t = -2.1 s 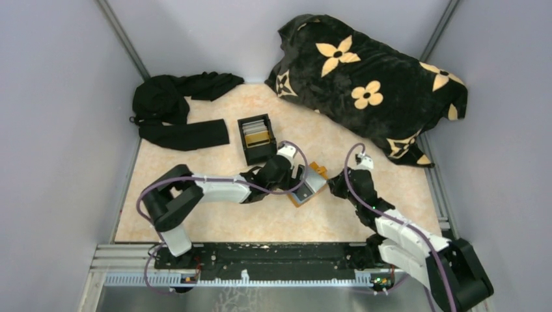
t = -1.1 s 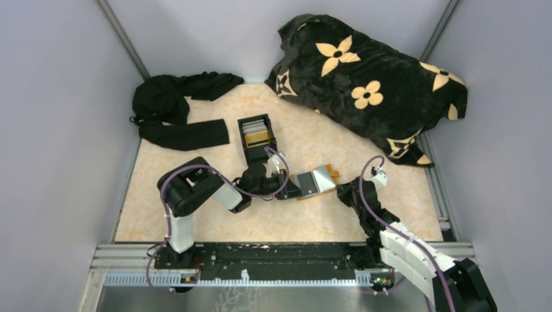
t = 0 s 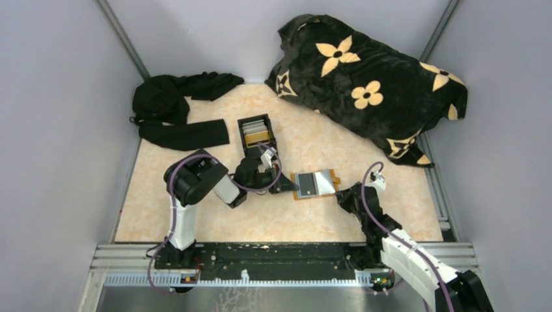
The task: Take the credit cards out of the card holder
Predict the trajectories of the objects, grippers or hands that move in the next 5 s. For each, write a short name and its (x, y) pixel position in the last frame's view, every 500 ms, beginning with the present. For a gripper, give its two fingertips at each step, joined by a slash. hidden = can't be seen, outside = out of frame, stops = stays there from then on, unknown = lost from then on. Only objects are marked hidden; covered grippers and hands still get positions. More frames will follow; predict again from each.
robot's left gripper: (299, 187)/(299, 187) (306, 185)/(306, 185) (308, 186)/(308, 186) (317, 185)/(317, 185) (326, 182)/(326, 182) (325, 180)/(325, 180) (325, 181)/(325, 181) (323, 182)/(323, 182) (320, 172)/(326, 174) (288, 199)/(288, 199) (294, 193)/(294, 193)
robot's right gripper: (337, 193)/(337, 193) (336, 193)/(336, 193) (335, 190)/(336, 191) (334, 189)/(334, 189) (332, 189)/(332, 189) (325, 183)/(327, 184) (316, 183)/(316, 183) (312, 192)/(312, 192) (308, 192)/(308, 192) (308, 191)/(308, 191) (306, 187)/(310, 188)

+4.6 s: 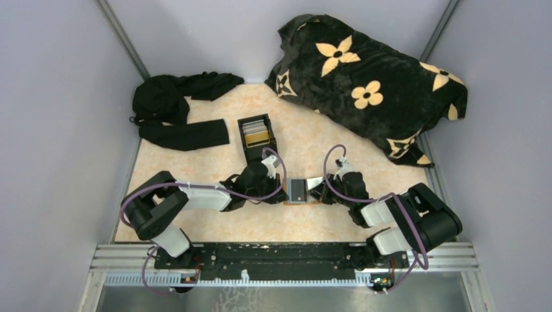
black credit card: (298, 190) (298, 185) (299, 185) (301, 186) (296, 188) (296, 189) (297, 189) (300, 188) (301, 187) (314, 181) (320, 165)
robot's left gripper: (288, 198)/(288, 198) (294, 193)/(294, 193) (294, 193)/(294, 193) (293, 193)/(293, 193) (282, 192)/(282, 192) (281, 186)/(281, 186) (286, 190)/(286, 190) (292, 191)/(292, 191) (291, 190)/(291, 190) (292, 188)/(292, 188) (279, 180)/(296, 182)
robot's right gripper: (308, 191)/(308, 191) (306, 186)/(310, 187) (307, 186)/(311, 187) (309, 188)/(313, 188) (309, 188)/(312, 189) (308, 188)/(311, 189) (307, 188)/(311, 189) (305, 188)/(309, 189) (308, 188)/(308, 188) (320, 181)/(320, 181) (325, 165)/(325, 165)

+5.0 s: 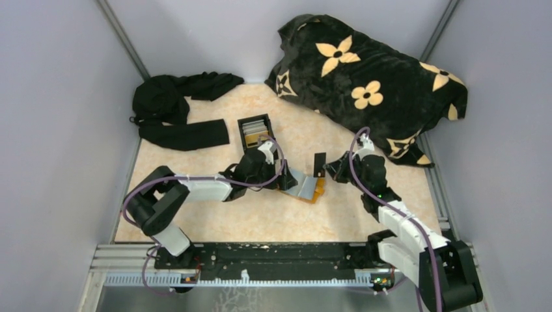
black credit card: (320, 165) (308, 142) (298, 147) (292, 154) (292, 154) (291, 155) (289, 157) (287, 160) (279, 156) (271, 152) (264, 158)
robot's left gripper: (280, 180)/(297, 182) (275, 167)/(291, 171) (277, 156)/(285, 161) (285, 158)/(288, 160) (288, 158)/(288, 158) (290, 158)/(291, 160) (290, 157)/(291, 159) (287, 162)/(287, 162) (285, 160)/(285, 160) (271, 153)/(271, 153) (263, 159)/(263, 159)
robot's right gripper: (325, 165)/(325, 165) (314, 141)/(314, 141) (304, 145)/(304, 145) (298, 153)/(298, 153) (298, 154)/(298, 154) (296, 155)/(296, 155) (296, 156)/(296, 156) (294, 158)/(294, 158) (294, 158)/(296, 157) (297, 138)/(303, 137) (287, 129)/(297, 128)

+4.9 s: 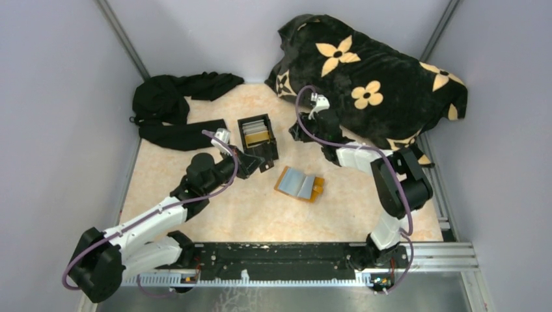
black credit card: (264, 158) (267, 156) (260, 154) (253, 153) (253, 154) (253, 158) (253, 158) (254, 155) (250, 152) (250, 146) (250, 143)
black card storage box: (258, 139) (258, 139) (258, 139) (258, 139) (260, 140) (264, 140) (261, 144) (256, 159) (255, 164) stops
robot's left gripper: (264, 158)/(264, 158) (268, 157)/(268, 157) (263, 155)/(263, 155) (255, 153)/(255, 153) (254, 156)/(254, 156) (253, 158)/(253, 158) (253, 159)/(253, 159) (254, 160)/(254, 160) (253, 148)/(253, 148) (255, 134)/(255, 134) (253, 146)/(253, 146)
robot's right gripper: (289, 130)/(298, 129) (282, 128)/(297, 127) (271, 122)/(289, 119) (269, 124)/(282, 122) (271, 133)/(283, 130) (274, 135)/(278, 134) (272, 138)/(274, 138) (264, 150)/(266, 148) (257, 149)/(264, 144) (268, 136)/(278, 131) (285, 142)/(294, 138)

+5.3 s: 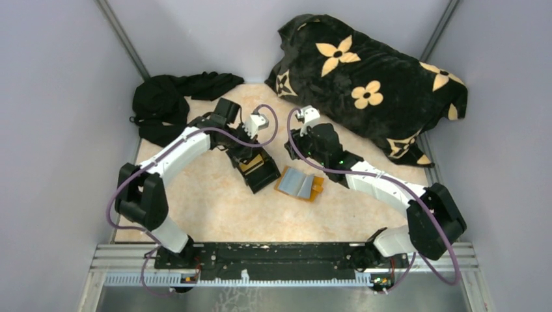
orange card holder with clear sleeves: (299, 185) (299, 185) (299, 185) (299, 185) (299, 185) (299, 185) (299, 185) (298, 184) (298, 184) (302, 178) (304, 175)
robot's left gripper: (251, 155)/(251, 155) (249, 160)/(249, 160) (251, 162)/(251, 162) (248, 159)/(251, 162) (238, 124)/(258, 134) (272, 141)/(286, 148) (262, 135)/(279, 140) (256, 136)/(275, 141) (255, 139)/(274, 145) (256, 144)/(276, 149) (259, 148)/(279, 153)
robot's right gripper: (286, 144)/(295, 140) (288, 148)/(297, 144) (288, 148)/(297, 145) (287, 147)/(296, 143) (301, 150)/(313, 148) (293, 176)/(293, 176) (282, 179)/(282, 179) (274, 174)/(274, 174) (286, 179)/(287, 179) (295, 195)/(295, 195) (301, 180)/(309, 180)

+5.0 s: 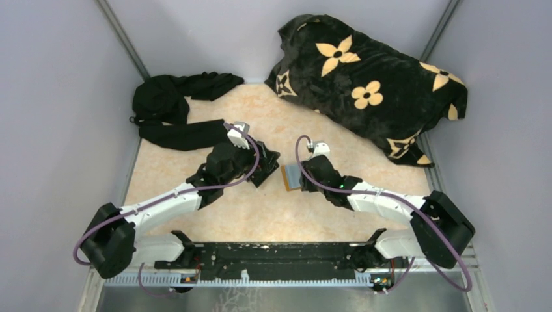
robot's left gripper: (259, 149)/(279, 153) (260, 151)/(279, 155) (254, 157)/(273, 162) (259, 162)/(277, 167) (265, 166)/(283, 170) (244, 153)/(265, 153) (236, 156)/(257, 155) stops
robot's right gripper: (301, 180)/(309, 179) (291, 176)/(303, 173) (293, 171)/(293, 171) (292, 167)/(292, 167) (291, 167)/(297, 166) (277, 177)/(288, 172) (288, 176)/(288, 176) (284, 177)/(294, 173) (281, 178)/(292, 174) (282, 177)/(283, 176) (283, 177)/(283, 177)

